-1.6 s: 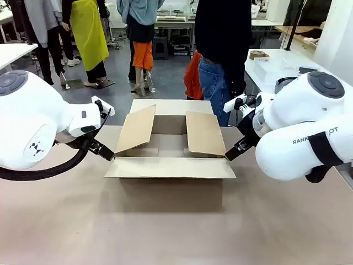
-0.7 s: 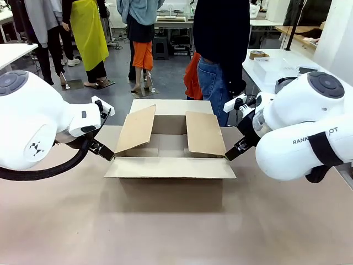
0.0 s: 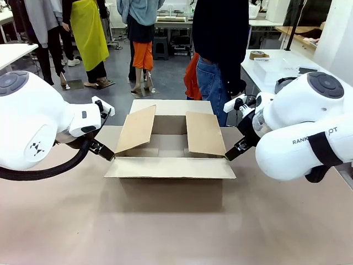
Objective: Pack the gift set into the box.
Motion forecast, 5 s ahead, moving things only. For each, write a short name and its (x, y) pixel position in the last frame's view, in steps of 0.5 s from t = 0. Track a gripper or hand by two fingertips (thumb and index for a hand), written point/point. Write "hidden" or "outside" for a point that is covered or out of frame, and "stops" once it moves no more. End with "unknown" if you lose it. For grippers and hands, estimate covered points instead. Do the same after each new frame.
gray CAMPUS pencil case: (296, 87) (296, 87) (296, 87) (296, 87) (296, 87) (299, 70) (276, 66) hidden hidden hidden hidden
hand on the left: outside outside outside (269, 68)/(274, 67) (297, 84)/(310, 81) (304, 63)/(317, 58) (277, 62)/(283, 59) outside outside outside outside
robot's left gripper: (110, 159)/(91, 147) (108, 153)/(89, 142) (36, 105)/(27, 114) outside outside (38, 101)/(36, 119) (100, 102)/(86, 113) (124, 98)/(104, 104) (141, 106)/(115, 106) (157, 114)/(132, 115) (155, 115)/(130, 117)
robot's right gripper: (246, 144)/(228, 157) (254, 127)/(234, 140) (303, 127)/(286, 119) outside outside (337, 124)/(324, 102) (258, 130)/(234, 121) (232, 128)/(206, 126) (220, 132)/(192, 136) (215, 127)/(187, 129) (223, 126)/(198, 126)

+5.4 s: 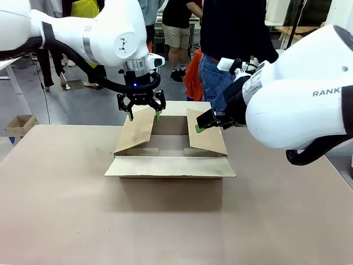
robot's left gripper: (159, 119)/(134, 119) (157, 128)/(132, 126) (149, 122)/(124, 117) (136, 109)/(111, 105) (117, 107)/(91, 108) (108, 119)/(83, 124) (110, 117)/(86, 122) stops
robot's right gripper: (222, 128)/(197, 129) (223, 128)/(197, 129) (223, 128)/(197, 129) (223, 128)/(197, 129) (223, 128)/(197, 129) (223, 128)/(197, 129) (224, 126)/(198, 128) (200, 110)/(174, 116) (209, 121)/(183, 128) (205, 136)/(180, 142) (207, 133)/(183, 140)

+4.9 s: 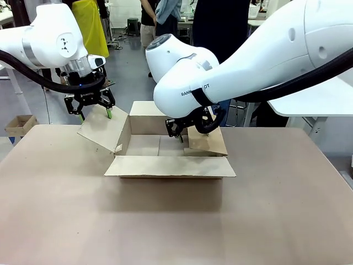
white plastic basket: hidden hidden hidden (257, 75) hidden hidden (223, 77) (192, 68) (176, 98) (171, 132) (170, 139)
gray CAMPUS pencil case: hidden hidden hidden hidden hidden hidden (220, 72) (194, 63) (181, 92) (175, 130) (174, 137)
white digital clock: hidden hidden hidden hidden hidden hidden (236, 78) (205, 70) (192, 99) (187, 139) (186, 147)
pen with black cap: hidden hidden hidden hidden hidden hidden (217, 87) (182, 79) (169, 113) (161, 148) (160, 154)
hand on the left: outside outside outside outside (211, 72)/(212, 83) (205, 69)/(206, 80) (193, 64)/(193, 75) (161, 51)/(154, 59) (141, 78)/(132, 85) (145, 120)/(128, 129) (161, 105)/(151, 112)
hand on the right: outside outside outside outside outside outside (249, 64)/(252, 71) (228, 58)/(228, 74) (218, 84)/(222, 94) (209, 124)/(216, 132) (200, 106)/(205, 113)
robot's right gripper: (207, 134)/(183, 140) (210, 126)/(186, 134) (217, 122)/(193, 132) (228, 113)/(203, 124) (271, 114)/(241, 120) (275, 140)/(246, 138) (275, 132)/(246, 131) stops

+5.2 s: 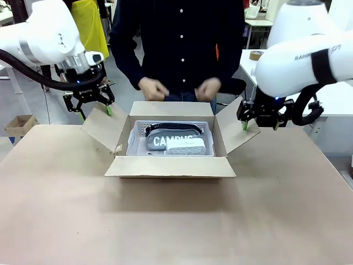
brown cardboard box: (170, 141) (170, 141) (170, 141) (170, 141) (170, 141) (170, 141) (171, 142) (171, 145) (172, 147) (172, 147) (176, 165)
hand on the left: (168, 93)/(163, 99) outside outside outside (111, 115)/(109, 120) (146, 119)/(142, 127) (138, 119)/(135, 137) (114, 141)/(112, 163) (131, 142)/(127, 160) (137, 143)/(127, 160) (140, 124)/(126, 142)
hand on the right: (197, 93)/(201, 99) outside outside (225, 113)/(227, 120) (264, 108)/(257, 115) (233, 109)/(228, 119) (197, 115)/(201, 126) (202, 118)/(218, 129) (202, 116)/(211, 119) (170, 118)/(181, 118) (192, 138)/(208, 145)
robot's left gripper: (110, 113)/(85, 118) (62, 72)/(52, 94) (55, 88)/(53, 114) (49, 78)/(46, 105) stops
robot's right gripper: (274, 128)/(246, 127) (309, 107)/(291, 85) (323, 128)/(312, 99) (325, 116)/(313, 87) stops

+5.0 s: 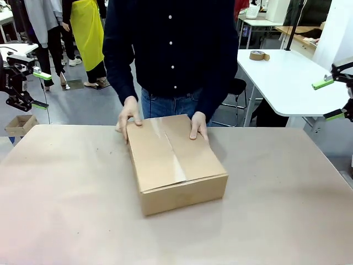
brown cardboard box: (176, 165) (168, 163) stops
hand on the left: (140, 124)/(126, 142) (149, 121)/(133, 133) (151, 127)/(132, 139) stops
hand on the right: (192, 138)/(208, 145) (196, 142)/(210, 160) (194, 132)/(207, 148) stops
robot's left gripper: (50, 81)/(47, 107) (50, 81)/(47, 107) (57, 82)/(54, 108) (113, 86)/(111, 97) (102, 86)/(111, 85) (101, 87)/(111, 87) (129, 110)/(133, 95) (142, 133)/(146, 111) (143, 135)/(147, 113) (137, 147)/(141, 125) (143, 159)/(147, 140)
robot's right gripper: (325, 118)/(313, 89) (325, 118)/(313, 89) (305, 122)/(292, 95) (221, 114)/(212, 106) (220, 86)/(230, 88) (221, 82)/(226, 87) (192, 95)/(202, 114) (189, 116)/(193, 136) (188, 116)/(192, 136) (189, 130)/(192, 150) (189, 132)/(186, 149)

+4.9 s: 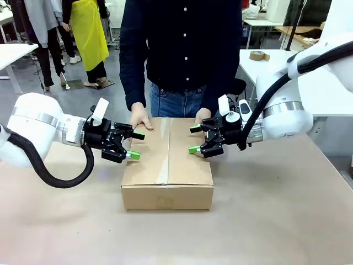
brown tape roll: (258, 55) (258, 55) (258, 55) (258, 55) (258, 55) (258, 55) (257, 56) (247, 58) (191, 74) (175, 77) (176, 84)
hand on the left: (152, 129)/(131, 140) (152, 129)/(131, 140) (152, 129)/(131, 140) (162, 124)/(148, 132) (178, 117)/(173, 121) (191, 117)/(186, 121) (189, 106)/(194, 110) (214, 83)/(215, 88) (183, 78)/(184, 82) (163, 80)/(158, 84) (168, 139)/(155, 145)
hand on the right: (194, 130)/(207, 145) (194, 130)/(207, 145) (194, 130)/(207, 145) outside outside (245, 59)/(249, 56) (253, 53)/(250, 58) (245, 57)/(249, 56) (191, 63)/(197, 74) (170, 60)/(180, 76) (173, 71)/(182, 84)
robot's left gripper: (141, 157)/(145, 138) (149, 158)/(152, 139) stops
robot's right gripper: (190, 132)/(188, 150) (183, 135)/(180, 150) stops

